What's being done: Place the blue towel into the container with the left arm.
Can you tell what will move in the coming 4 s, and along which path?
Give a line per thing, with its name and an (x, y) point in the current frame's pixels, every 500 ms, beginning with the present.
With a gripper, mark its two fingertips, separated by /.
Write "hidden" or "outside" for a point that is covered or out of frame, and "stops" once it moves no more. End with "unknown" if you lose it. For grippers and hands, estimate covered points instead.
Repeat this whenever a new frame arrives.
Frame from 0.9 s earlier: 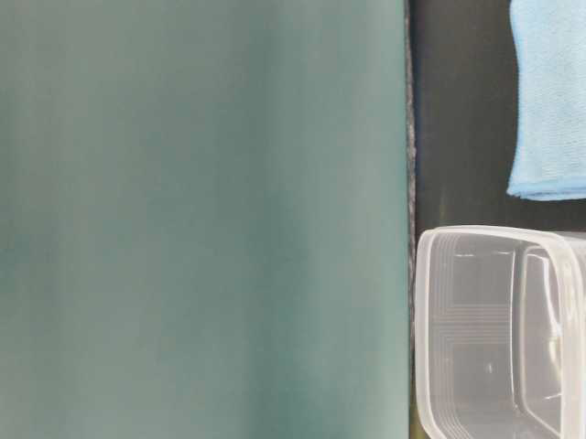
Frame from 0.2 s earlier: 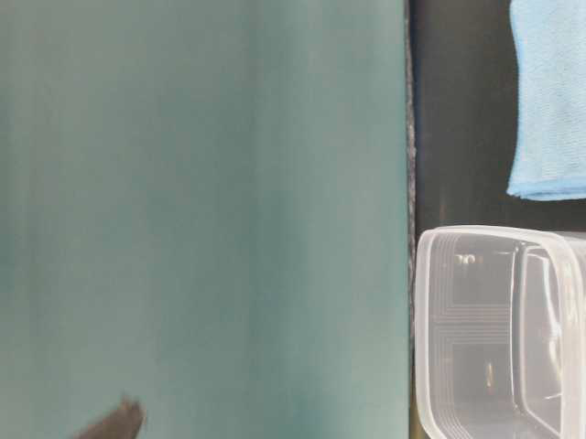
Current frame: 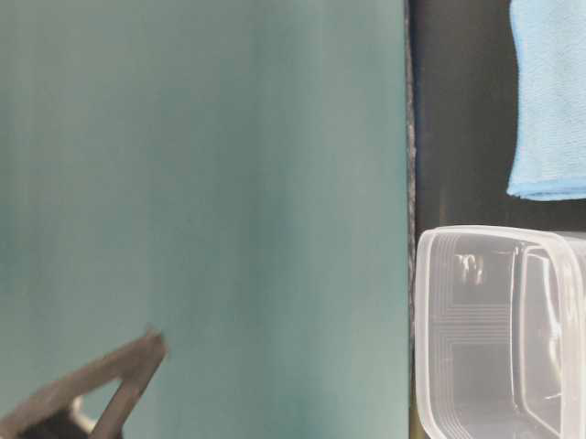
blue towel: (555, 97) (555, 97) (555, 97) (555, 97) (558, 95) (452, 91) (347, 228) (355, 349) (381, 351)
black robot gripper: (152, 332)/(164, 344) (237, 177)/(247, 191) (414, 90)/(414, 104) outside outside (437, 64)/(438, 78) (309, 231)/(311, 241) (324, 369)/(328, 381) (350, 369)/(354, 380)

